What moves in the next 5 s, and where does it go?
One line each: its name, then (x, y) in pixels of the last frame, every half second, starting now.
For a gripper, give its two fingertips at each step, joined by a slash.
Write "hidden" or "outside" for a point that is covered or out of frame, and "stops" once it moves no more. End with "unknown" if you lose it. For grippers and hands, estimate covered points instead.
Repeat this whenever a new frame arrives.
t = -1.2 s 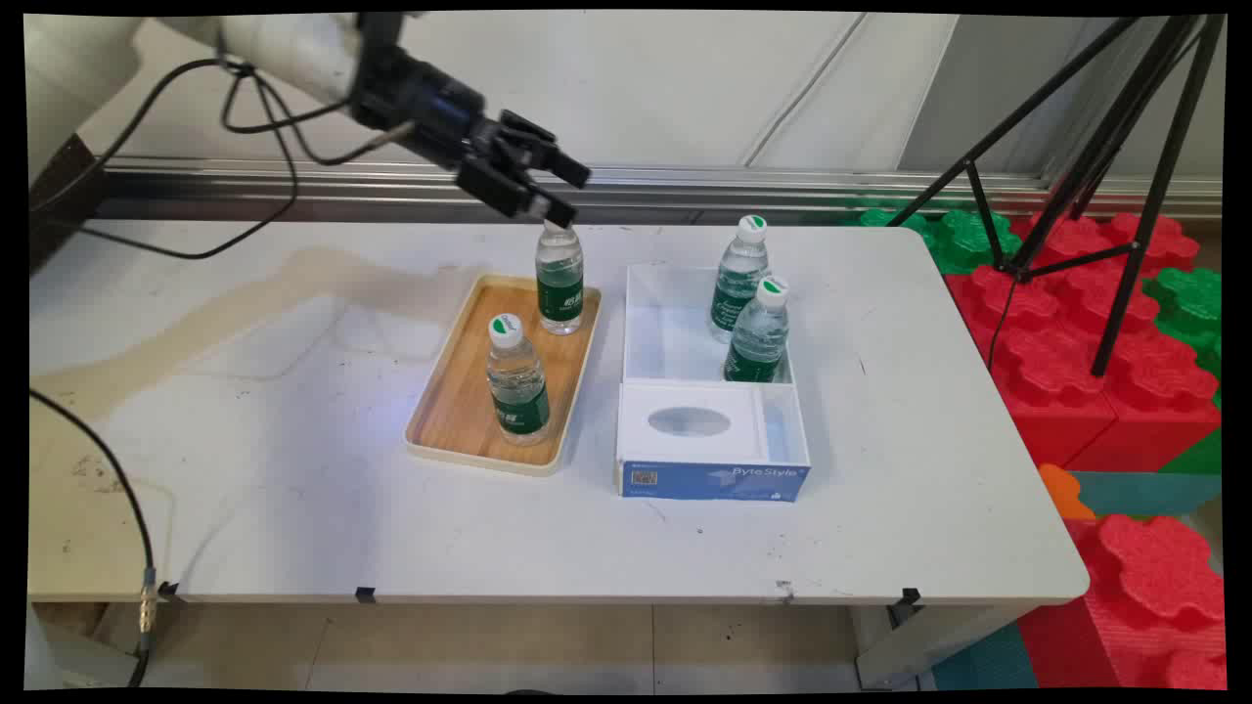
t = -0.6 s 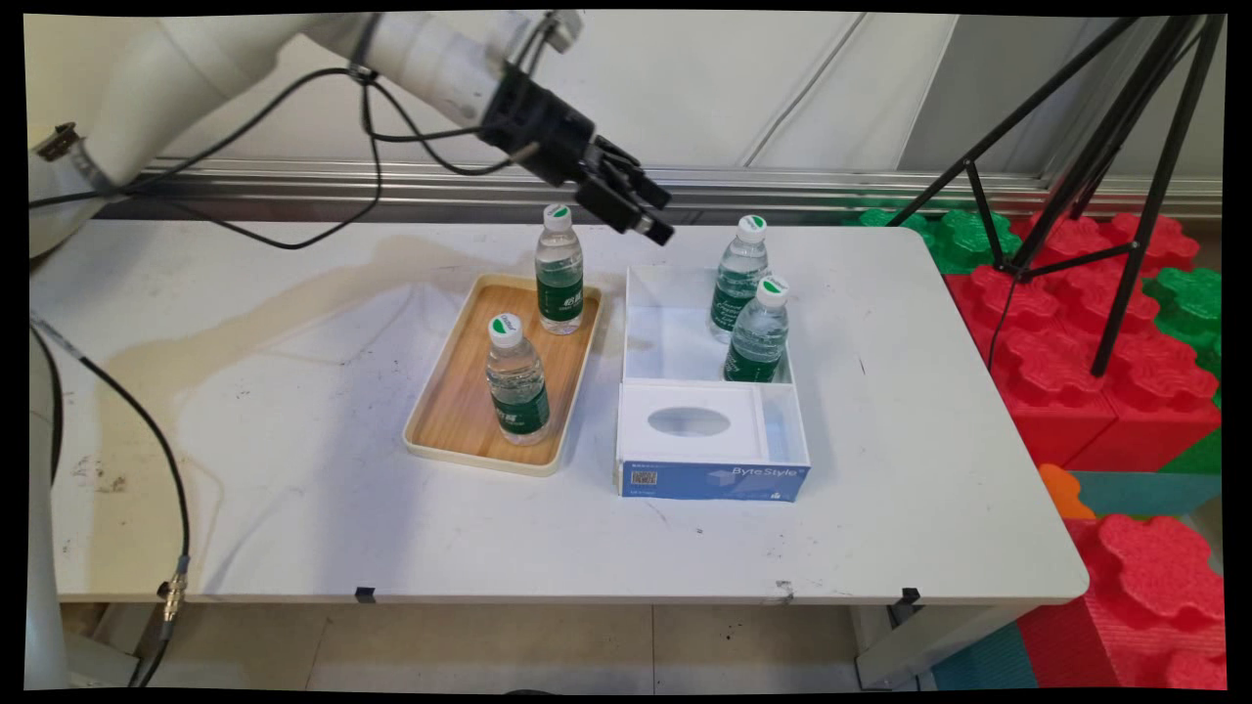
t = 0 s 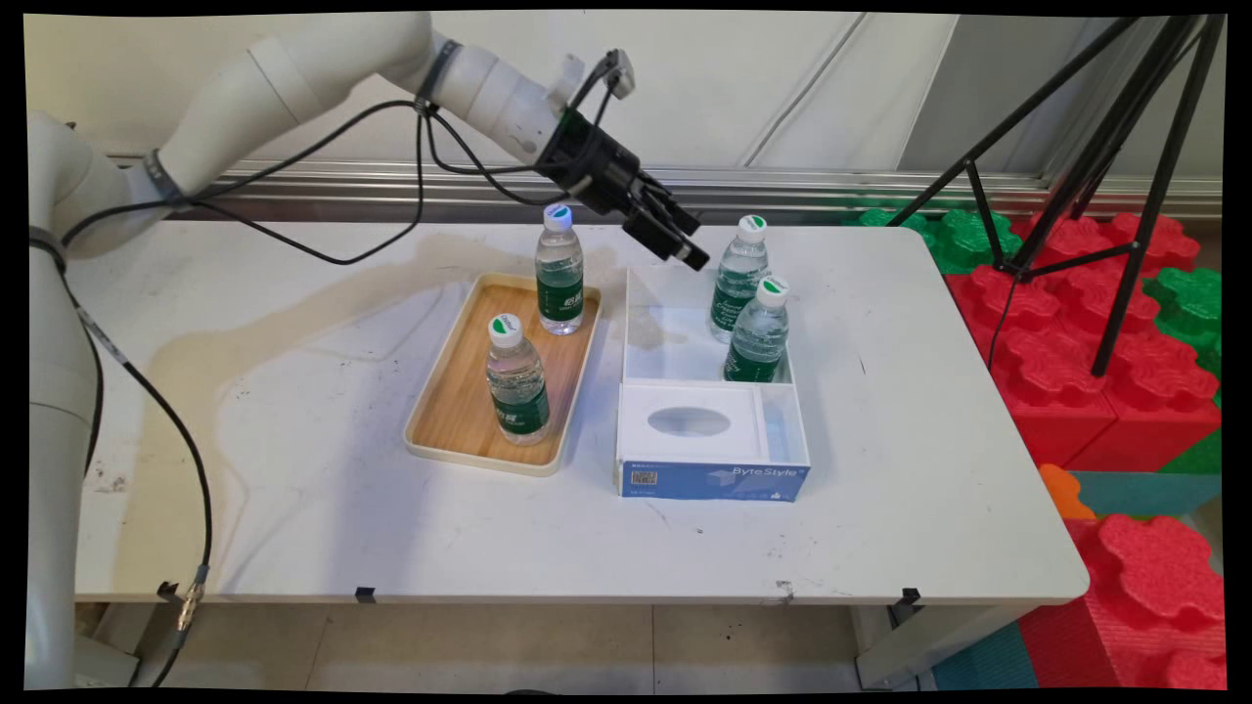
water bottle with green label: (738, 282) (738, 282) (738, 282) (739, 283) (742, 283) (744, 277) (739, 258) (727, 223) (715, 188) (684, 169) (636, 176)
black two-finger gripper: (704, 262)/(696, 225) (729, 277)/(719, 240) (742, 286)/(734, 249) (748, 292)/(740, 256) (752, 294)/(746, 263) (755, 288)/(750, 263) (752, 267)/(746, 242) (738, 230)/(733, 206) (725, 193)/(719, 171) (691, 174)/(687, 153) (639, 182)/(638, 160)

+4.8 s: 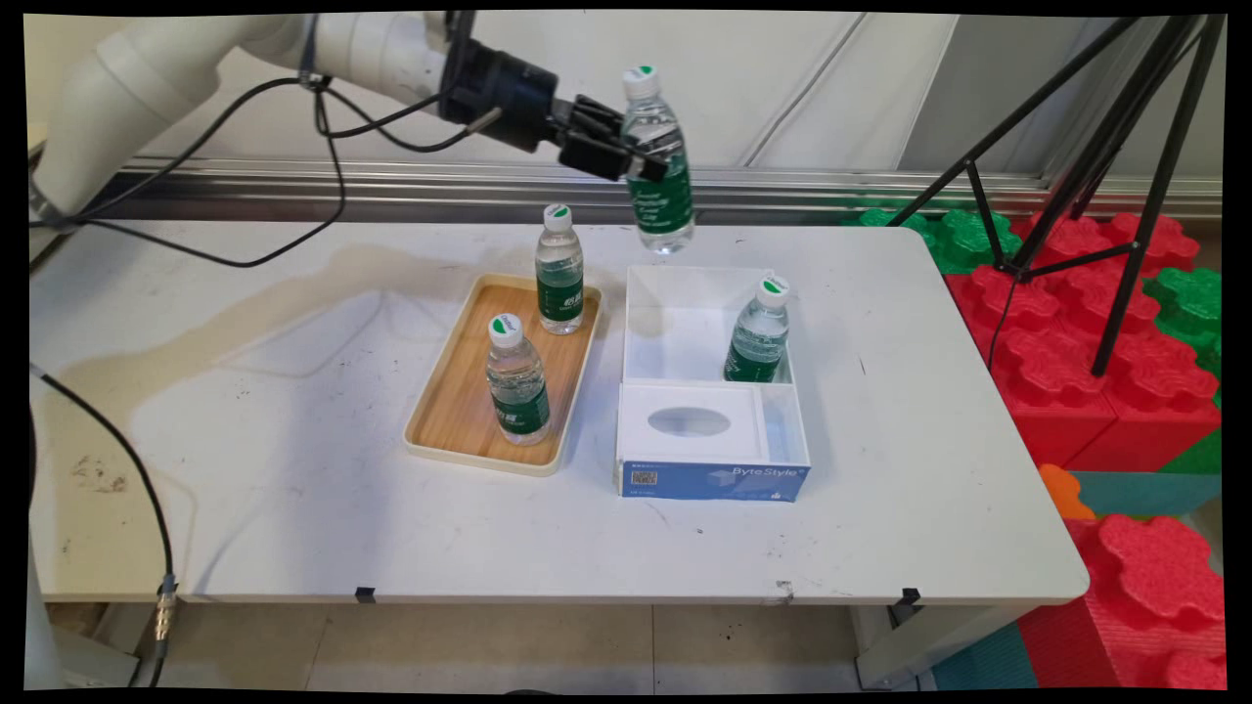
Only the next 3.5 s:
water bottle with green label: (657, 164) (604, 194) (552, 224) (508, 251) (489, 266) stops
black two-finger gripper: (661, 170)/(659, 149) (607, 201)/(607, 177) (553, 232)/(555, 206) (508, 259)/(512, 231) (487, 276)/(493, 246) (482, 283)/(488, 254) (485, 280)/(491, 250) (491, 278)/(495, 248)

